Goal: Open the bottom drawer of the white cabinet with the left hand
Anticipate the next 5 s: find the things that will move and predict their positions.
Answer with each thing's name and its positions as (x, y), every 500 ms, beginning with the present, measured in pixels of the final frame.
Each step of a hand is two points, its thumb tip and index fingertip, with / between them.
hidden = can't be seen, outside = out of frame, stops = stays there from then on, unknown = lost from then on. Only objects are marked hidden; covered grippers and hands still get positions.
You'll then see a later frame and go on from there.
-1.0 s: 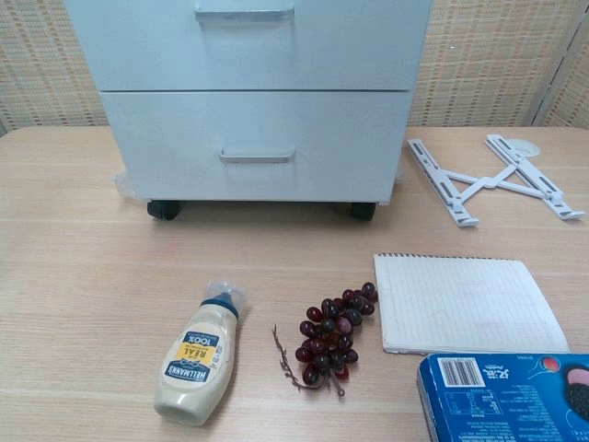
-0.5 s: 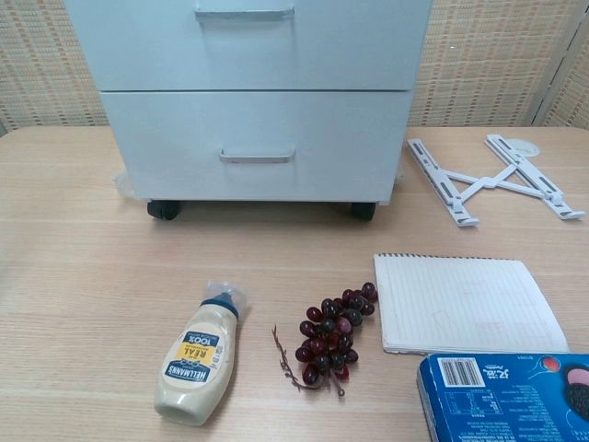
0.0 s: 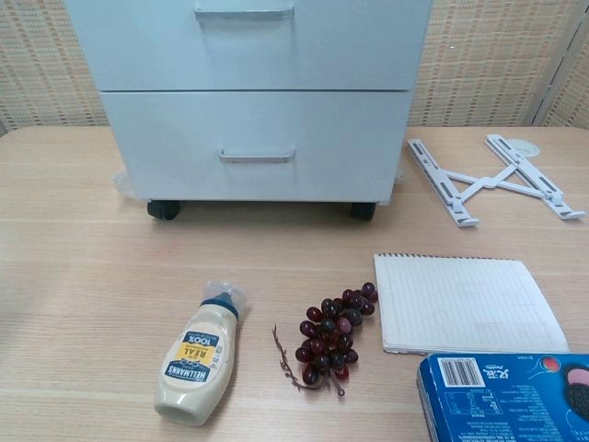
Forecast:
white drawer with handle: (260, 146) (260, 146) (260, 146) (260, 146) (260, 146) (259, 146) (259, 148) (257, 152) (256, 157) (255, 159) (254, 162)
left robot hand: outside (43, 181)/(94, 157) (129, 186)/(178, 157) (191, 186)/(233, 158) (214, 184)/(252, 157) (219, 182)/(256, 156) (219, 185)/(255, 159) (210, 190)/(248, 166) (201, 200)/(241, 174) (190, 203)/(231, 179) (185, 208)/(227, 184)

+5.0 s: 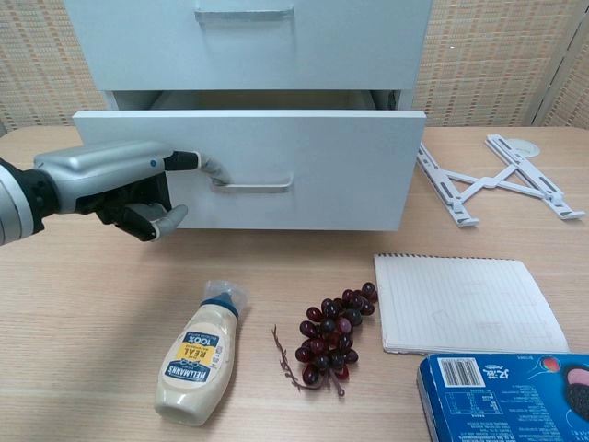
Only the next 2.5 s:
white drawer with handle: (254, 162) (253, 167) (252, 171) (250, 179) (249, 184) (249, 184)
left robot hand: (185, 208)/(227, 184) (179, 219)/(224, 192) (173, 228)/(222, 202) (167, 246)/(219, 216) (162, 228)/(217, 200) (40, 151)/(62, 166)

